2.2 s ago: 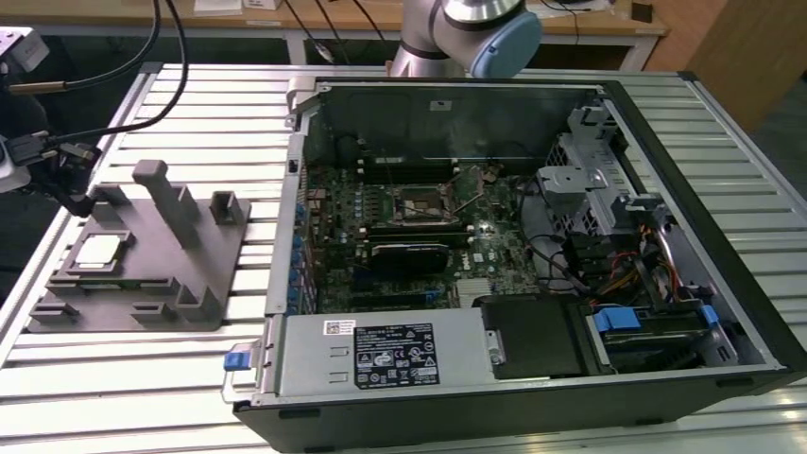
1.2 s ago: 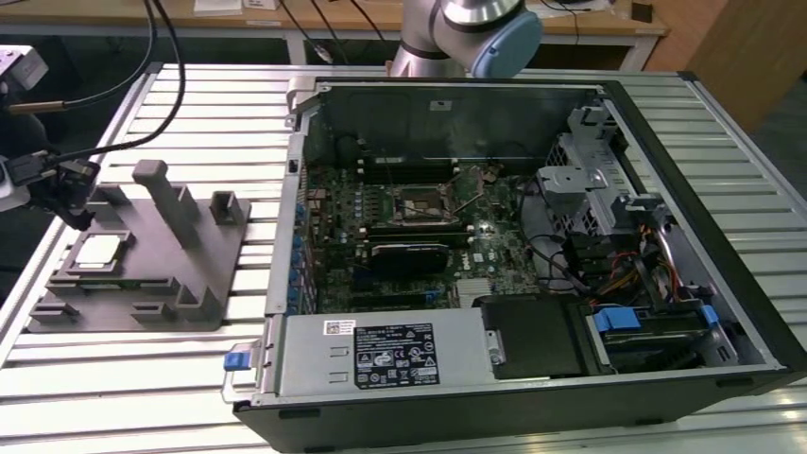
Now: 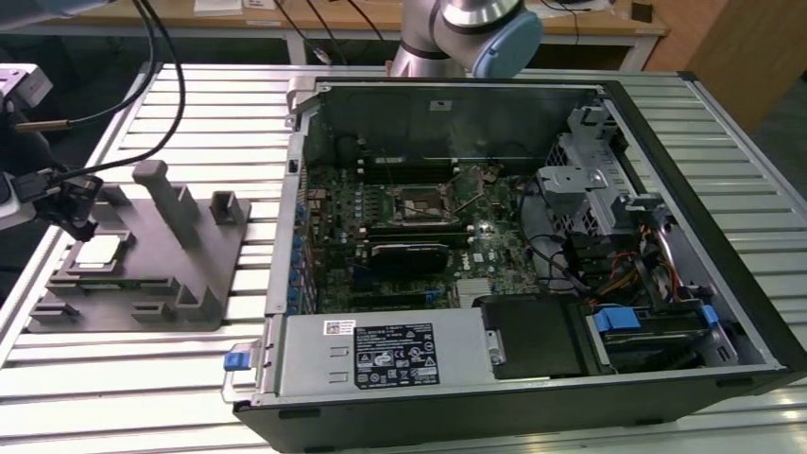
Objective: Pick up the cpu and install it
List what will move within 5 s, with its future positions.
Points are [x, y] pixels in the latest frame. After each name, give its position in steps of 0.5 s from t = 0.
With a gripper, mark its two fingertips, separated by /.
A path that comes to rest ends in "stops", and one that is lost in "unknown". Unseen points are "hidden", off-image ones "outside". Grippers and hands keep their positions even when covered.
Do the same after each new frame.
gripper: [88, 233]/[88, 233] [89, 237]/[89, 237] [90, 242]/[89, 242] [93, 245]/[93, 245] [95, 246]/[94, 246] [96, 248]/[95, 248] [96, 248]/[95, 248] [101, 248]/[90, 248] [107, 248]/[83, 248] [113, 247]/[75, 247] [115, 248]/[76, 248]

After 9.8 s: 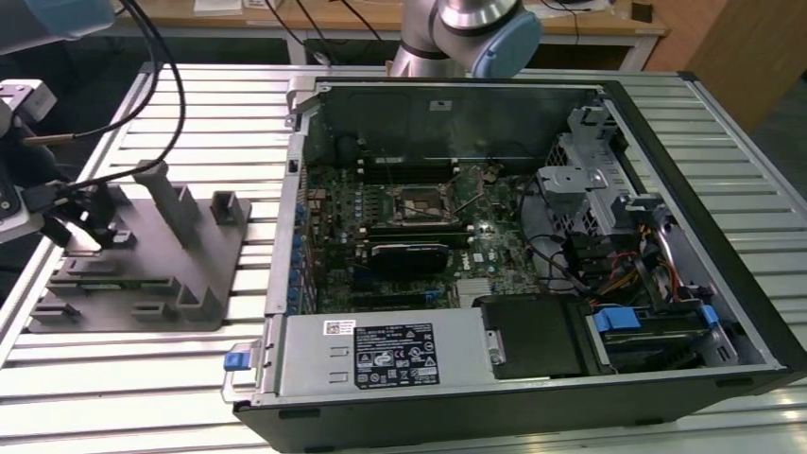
silver square CPU: [86, 240] [76, 230] [66, 219] [57, 209] [45, 198] [33, 186] [21, 174] [10, 160] [1, 149] hidden hidden
gripper: [108, 241]/[72, 241] [101, 233]/[65, 233] [92, 223]/[55, 223] [82, 211]/[43, 211] [72, 199]/[31, 199] [62, 188]/[20, 188] [52, 176]/[9, 176] [43, 164]/outside [33, 153]/outside [22, 139]/outside [12, 128]/outside

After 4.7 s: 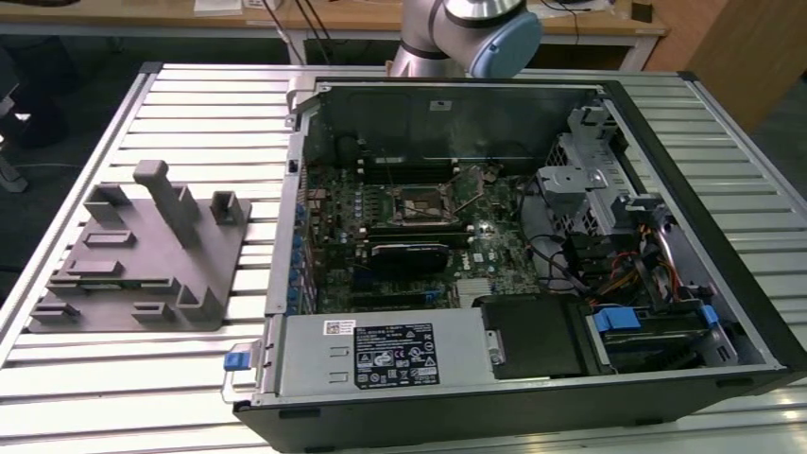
gripper: [17, 134]/outside [8, 123]/outside outside outside outside outside outside [0, 84]/outside [15, 84]/outside [30, 83]/outside [43, 82]/outside

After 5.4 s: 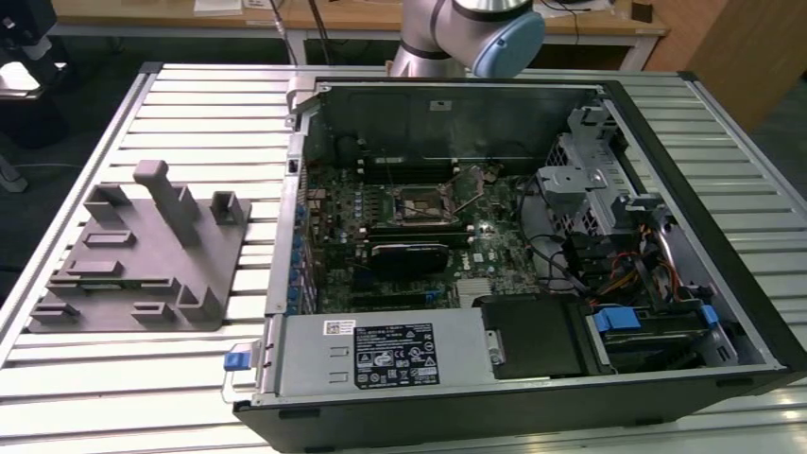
silver square CPU: [14, 79] [25, 79] [36, 79] [47, 78] [58, 78] [69, 78] [80, 77] [92, 77] [103, 76] [120, 75] [138, 74]
gripper: [51, 82]/outside [61, 81]/[9, 81] [72, 81]/[20, 81] [83, 80]/[31, 81] [95, 80]/[44, 80] [105, 80]/[54, 80] [115, 80]/[63, 80] [125, 79]/[74, 80] [137, 79]/[87, 79] [152, 78]/[101, 79] [167, 77]/[116, 78]

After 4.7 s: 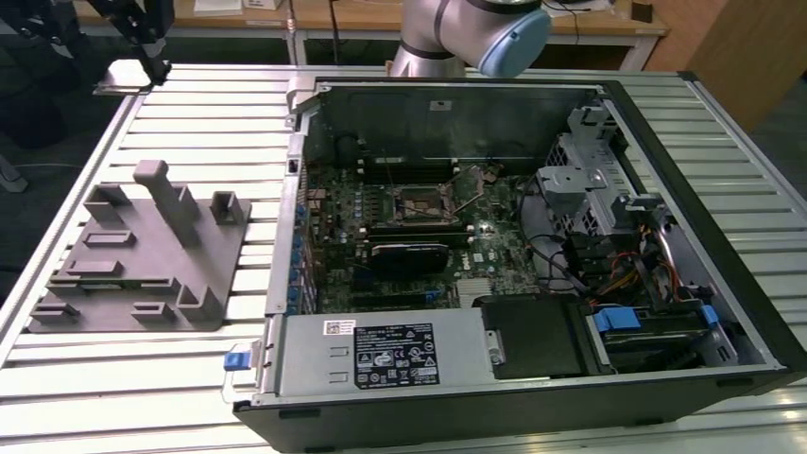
silver square CPU: [126, 74] [146, 74] [167, 74] [191, 80] [216, 87] [241, 95] [266, 101] [290, 106] [313, 112] [335, 119] [357, 126]
gripper: [158, 78]/[107, 78] [175, 77]/[125, 77] [197, 77]/[148, 77] [221, 82]/[172, 82] [245, 91]/[197, 90] [269, 98]/[222, 97] [293, 104]/[247, 103] [316, 111]/[271, 109] [338, 118]/[294, 116] [359, 124]/[316, 122] [380, 131]/[338, 129]

